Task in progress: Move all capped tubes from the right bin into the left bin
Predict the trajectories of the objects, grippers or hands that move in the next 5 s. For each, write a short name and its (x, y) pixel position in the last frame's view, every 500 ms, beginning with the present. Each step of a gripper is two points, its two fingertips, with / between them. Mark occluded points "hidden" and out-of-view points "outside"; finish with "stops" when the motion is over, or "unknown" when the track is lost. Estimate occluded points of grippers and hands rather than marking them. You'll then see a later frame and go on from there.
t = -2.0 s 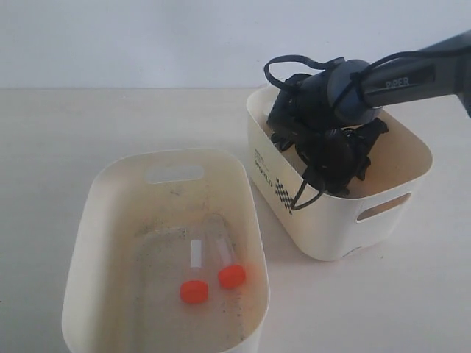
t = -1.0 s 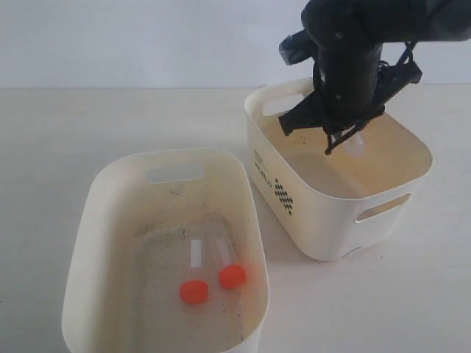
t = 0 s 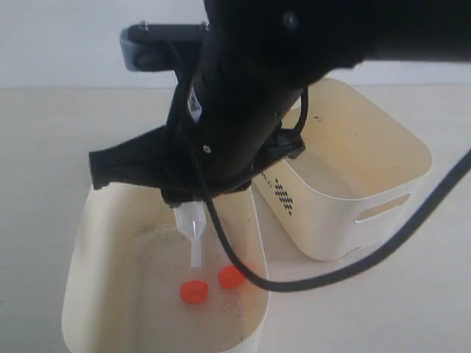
clear tube with blue cap: (191, 191) (143, 272) (138, 277) stops
clear tube with orange cap: (195, 266) (181, 268) (168, 270) (163, 271) stops
robot's right gripper: (168, 197)/(198, 192) (182, 203)/(198, 198) (345, 84)/(348, 83) (350, 147)/(352, 146) (366, 170)/(368, 170) (411, 167)/(413, 166) (410, 168)/(412, 167) (413, 183)/(415, 182) (394, 162)/(396, 161) (351, 145)/(352, 144) (348, 150)/(350, 150)

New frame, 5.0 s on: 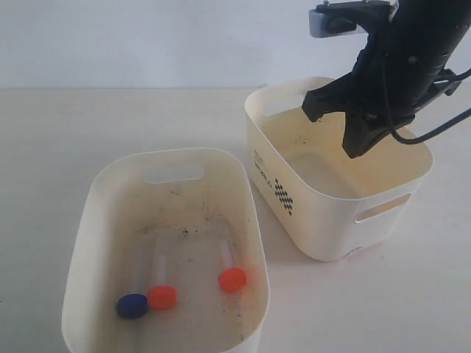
robot's right gripper: (348, 150)/(350, 150) (333, 127)/(335, 127) (294, 126)/(294, 126) (286, 156)/(295, 157) (281, 169)/(296, 170) (268, 172)/(297, 176) (266, 179)/(296, 179) (264, 187)/(293, 190) (270, 192)/(285, 194) (270, 193)/(284, 195) (288, 178)/(303, 177)

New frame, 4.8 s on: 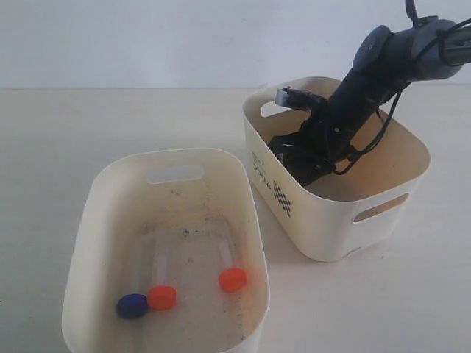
clear tube with blue cap: hidden hidden (317, 26) (246, 94) (181, 175) (181, 233) (180, 291) (180, 329) stops
robot's right gripper: (280, 187)/(295, 187) (290, 139)/(306, 138) (311, 48)/(331, 48) (259, 38)/(281, 49) (139, 193)/(172, 191) (111, 208)/(187, 203) (148, 225)/(161, 224) (153, 212)/(155, 212) (247, 184)/(248, 184) outside outside

